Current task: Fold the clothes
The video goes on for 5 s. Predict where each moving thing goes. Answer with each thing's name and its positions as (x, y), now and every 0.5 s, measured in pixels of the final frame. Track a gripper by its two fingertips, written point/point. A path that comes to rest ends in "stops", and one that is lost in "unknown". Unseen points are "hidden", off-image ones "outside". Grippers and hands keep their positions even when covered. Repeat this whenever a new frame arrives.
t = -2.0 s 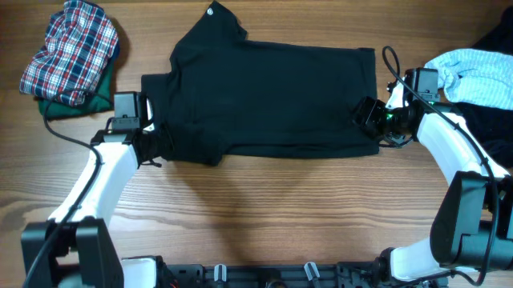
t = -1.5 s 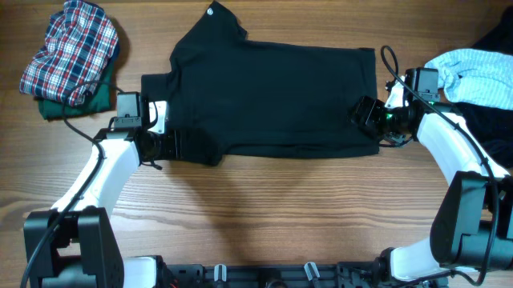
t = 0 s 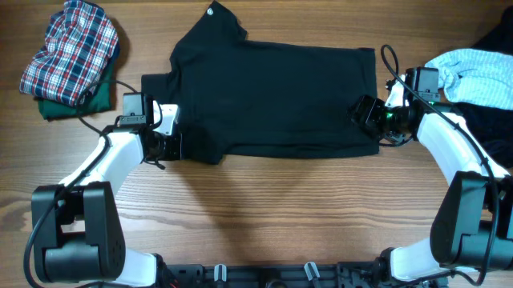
robot's left gripper: (181, 149)/(181, 149) (200, 120)/(200, 120) (187, 134)/(187, 134) (192, 107)/(192, 107) (192, 102)/(193, 102) (194, 94)/(194, 94) (177, 99)/(206, 89) (183, 109)/(214, 109) (189, 100)/(220, 116) (193, 104)/(218, 118) (212, 114)/(243, 109)

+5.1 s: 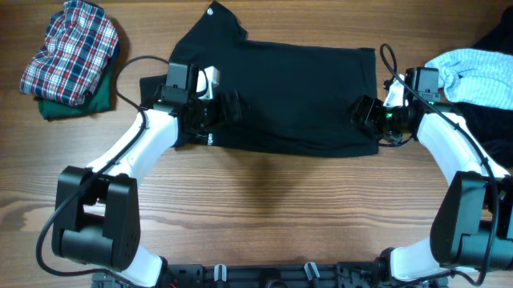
robot's left gripper: (218, 115)/(248, 108) (203, 126)/(231, 106) (197, 126)/(222, 108) (203, 123)/(220, 111) (212, 110)/(212, 110) (211, 79)/(211, 79) (194, 97)/(226, 83) (176, 87)/(210, 78) (186, 79)/(217, 89) (195, 81)/(212, 88) (183, 85)/(202, 92)

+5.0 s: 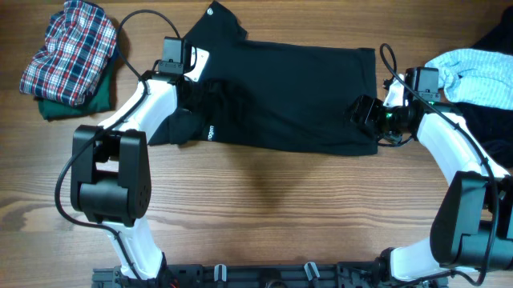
robot's left gripper: (183, 85)/(202, 92) (186, 90)/(200, 95) (188, 88)/(188, 88) (180, 63)/(181, 63) (172, 51)/(189, 52) (154, 96)/(193, 95) (160, 131)/(197, 120) (166, 137)/(200, 126) (168, 121)/(194, 117) (182, 131)/(182, 131) (181, 132)/(181, 132)
robot's right gripper: (347, 113)/(374, 128) (347, 113)/(374, 128) (347, 113)/(374, 127) (347, 112)/(375, 126) (347, 112)/(375, 126) (346, 123)/(373, 138) (365, 131)/(392, 147) (367, 126)/(393, 138) (366, 132)/(390, 144) (365, 137)/(385, 146) (363, 146)/(375, 149)

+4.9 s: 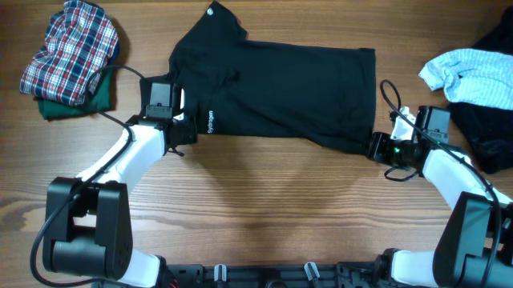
black t-shirt: (262, 88) (262, 88) (262, 88) (261, 92) (260, 97) (256, 105) stops
robot's left gripper: (182, 131)/(182, 131) (176, 133)/(176, 133) (178, 133)/(178, 133) (176, 144)/(176, 144) (145, 145)/(145, 145) (138, 151)/(138, 151) (125, 162)/(150, 154) (115, 158)/(150, 147) (128, 115)/(164, 103) (165, 122)/(199, 117) (163, 122)/(198, 117)
robot's right gripper: (364, 146)/(378, 150) (364, 144)/(372, 146) (355, 146)/(355, 146) (360, 152)/(360, 152) (380, 153)/(380, 153) (384, 153)/(384, 154) (380, 146)/(392, 154) (385, 123)/(400, 131) (360, 108)/(377, 112) (361, 115)/(377, 120) (361, 120)/(376, 127)

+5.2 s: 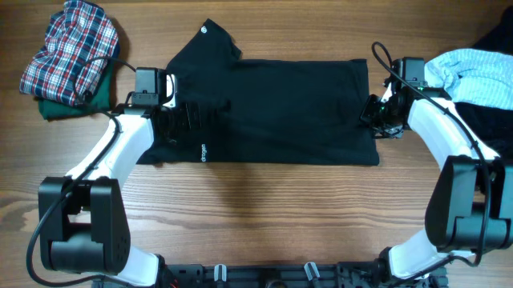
robot's left gripper: (163, 122)/(198, 117) (163, 123)/(198, 118) (163, 124)/(198, 119) (163, 124)/(198, 119) (163, 124)/(198, 119) (163, 112)/(198, 108) (146, 64)/(185, 64) (150, 17)/(190, 23) (172, 1)/(210, 9) outside (186, 9)/(217, 22)
robot's right gripper: (361, 119)/(375, 126) (362, 120)/(370, 125) (366, 113)/(366, 113) (371, 104)/(371, 104) (368, 104)/(381, 112) (358, 82)/(388, 96) (357, 69)/(388, 79) (353, 66)/(384, 73) (370, 30)/(403, 35) (355, 42)/(383, 46) (342, 53)/(369, 56)

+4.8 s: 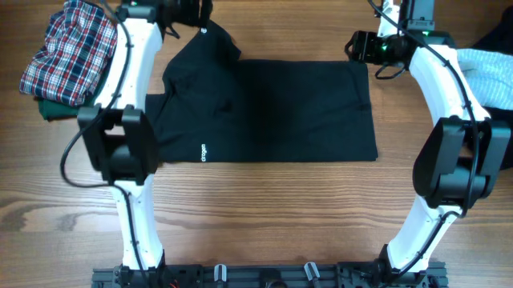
black t-shirt: (254, 106) (254, 106) (254, 106) (254, 106) (254, 106) (255, 106) (257, 112) (259, 118) stops
robot's left gripper: outside/(212, 10) (196, 12)/(226, 26) (203, 18)/(231, 33) (207, 21)/(229, 33) (219, 26)/(220, 26) (211, 13)/(211, 13) (203, 37)/(203, 37) (200, 75)/(200, 75) (194, 78)/(206, 80) (198, 94)/(202, 95) (201, 85)/(215, 89)
robot's right gripper: (346, 49)/(374, 53) (342, 56)/(369, 60) (341, 57)/(369, 61) stops

